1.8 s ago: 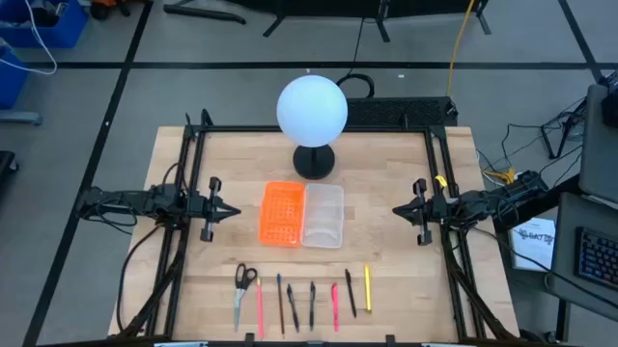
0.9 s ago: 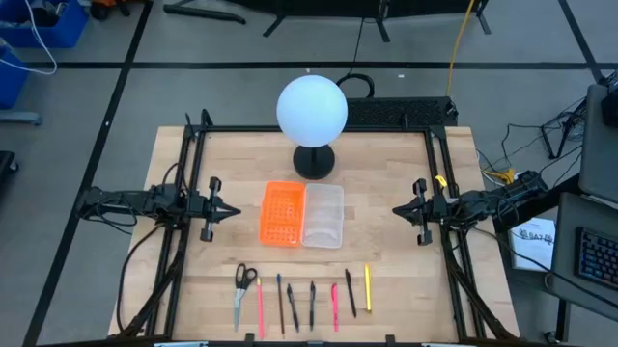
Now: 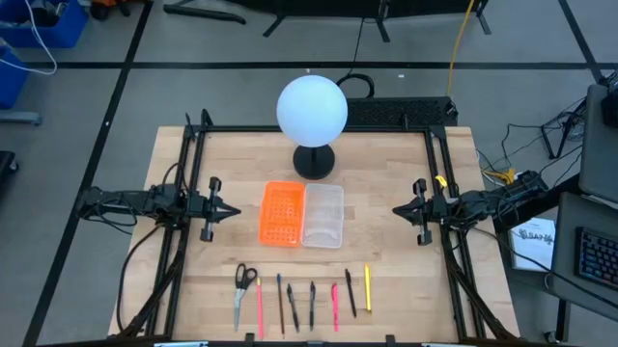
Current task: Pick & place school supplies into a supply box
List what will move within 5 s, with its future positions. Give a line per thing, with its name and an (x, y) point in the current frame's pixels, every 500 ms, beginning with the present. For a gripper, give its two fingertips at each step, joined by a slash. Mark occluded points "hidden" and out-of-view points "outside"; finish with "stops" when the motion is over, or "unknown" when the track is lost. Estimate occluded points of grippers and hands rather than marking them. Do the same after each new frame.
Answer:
robot's left gripper: (241, 212)/(241, 214) (241, 212)/(241, 214) (241, 212)/(241, 214) (241, 212)/(241, 214) (241, 212)/(241, 214) (240, 211)/(240, 213) (241, 202)/(240, 203) (237, 202)/(237, 204) (250, 217)/(251, 218) (256, 262)/(256, 263) (247, 269)/(251, 272)

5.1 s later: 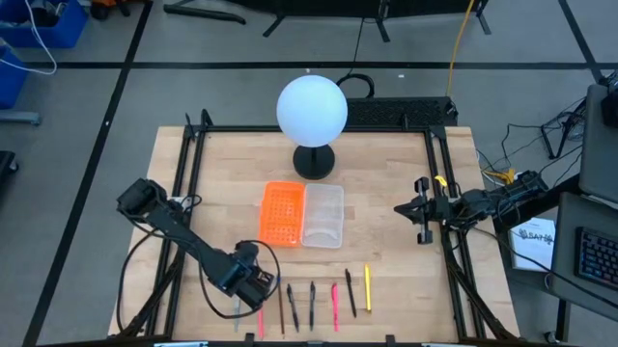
black-handled scissors: (242, 292) (242, 292) (241, 288) (239, 284) (247, 271) (303, 227) (321, 210) (322, 208) (321, 207) (321, 209) (321, 214)
robot's left gripper: (245, 269)/(251, 272) (242, 270)/(252, 274) (242, 275)/(248, 278) (245, 271)/(249, 273) (249, 246)/(252, 248) (320, 202)/(323, 204) (331, 196)/(334, 197) (324, 188)/(327, 189) (324, 190)/(327, 191) (324, 198)/(327, 199) (323, 198)/(332, 203)

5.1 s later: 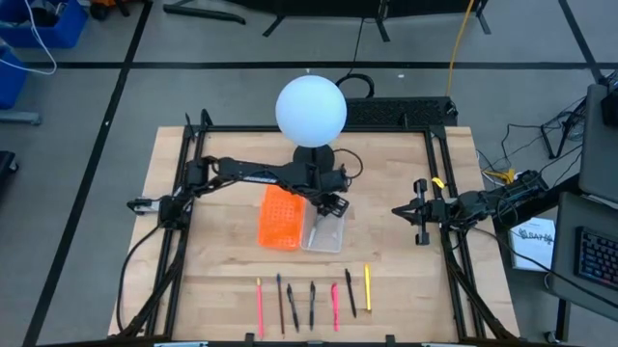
robot's left gripper: (325, 198)/(333, 204) (300, 176)/(300, 177) (260, 192)/(260, 192) (253, 202)/(253, 202) (253, 201)/(253, 202) (251, 190)/(251, 193) stops
robot's right gripper: (390, 212)/(390, 212) (391, 212)/(391, 212) (391, 212)/(391, 212) (393, 209)/(393, 209) (393, 201)/(393, 201) (365, 217)/(365, 217) (361, 284)/(361, 284) (361, 293)/(362, 293) (364, 287)/(375, 285) (367, 292)/(376, 290) (372, 291)/(373, 291)

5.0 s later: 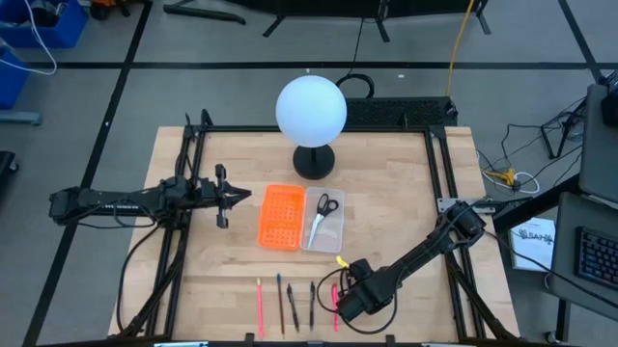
yellow pen: hidden (363, 267) (326, 222) (315, 209) (319, 211) (322, 215) (320, 219) stops
robot's left gripper: (252, 192)/(252, 194) (252, 192)/(252, 194) (252, 191)/(252, 194) (252, 192)/(252, 194) (252, 192)/(252, 194) (252, 192)/(252, 194) (252, 192)/(252, 194) (251, 191)/(251, 193) (250, 181)/(250, 183) (250, 180)/(251, 182) (248, 178)/(248, 178)
robot's right gripper: (372, 291)/(373, 291) (364, 276)/(365, 275) (318, 222)/(319, 222) (314, 214)/(315, 214) (317, 216)/(318, 216) (318, 220)/(321, 220) (320, 209)/(328, 206) (346, 198)/(350, 190) (364, 209)/(364, 208) (380, 209)/(380, 209) (383, 211)/(383, 211)

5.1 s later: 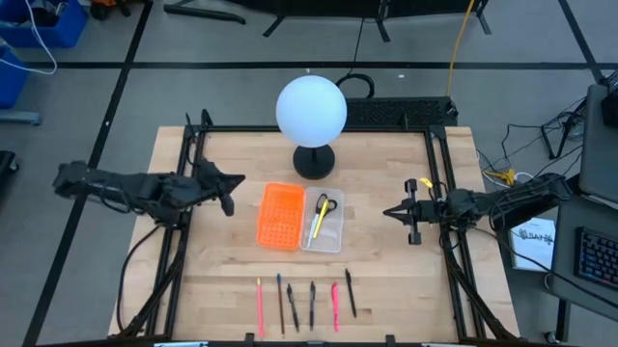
pink mechanical pencil: (260, 308) (260, 308) (260, 308) (260, 308) (259, 308) (257, 308) (259, 303) (280, 273) (310, 221) (313, 220) (317, 218)
robot's left gripper: (247, 177)/(247, 177) (241, 227)/(241, 227) (257, 283)/(258, 284) (257, 281)/(267, 286) (253, 280)/(266, 285) (255, 280)/(266, 285) (261, 279)/(262, 280) (294, 248)/(295, 249) (324, 190)/(325, 191) (329, 200)/(330, 200) (328, 200)/(330, 201)

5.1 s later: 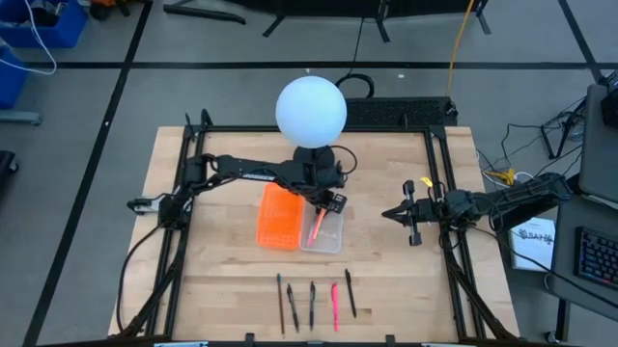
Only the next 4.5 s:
black-handled scissors: (321, 215) (319, 216) (319, 216) (319, 216) (319, 216) (317, 215) (313, 214) (309, 213) stops
clear supply box with orange lid: (300, 218) (299, 219) (299, 219) (299, 219) (299, 219) (298, 217) (295, 211) (292, 206) stops
robot's left gripper: (325, 200)/(328, 202) (324, 195)/(330, 199) (319, 186)/(326, 192) (324, 184)/(330, 192) (324, 199)/(329, 207) (316, 199)/(323, 205) (318, 198)/(326, 204) (324, 196)/(326, 198) (324, 200)/(324, 201) (317, 204)/(318, 205)

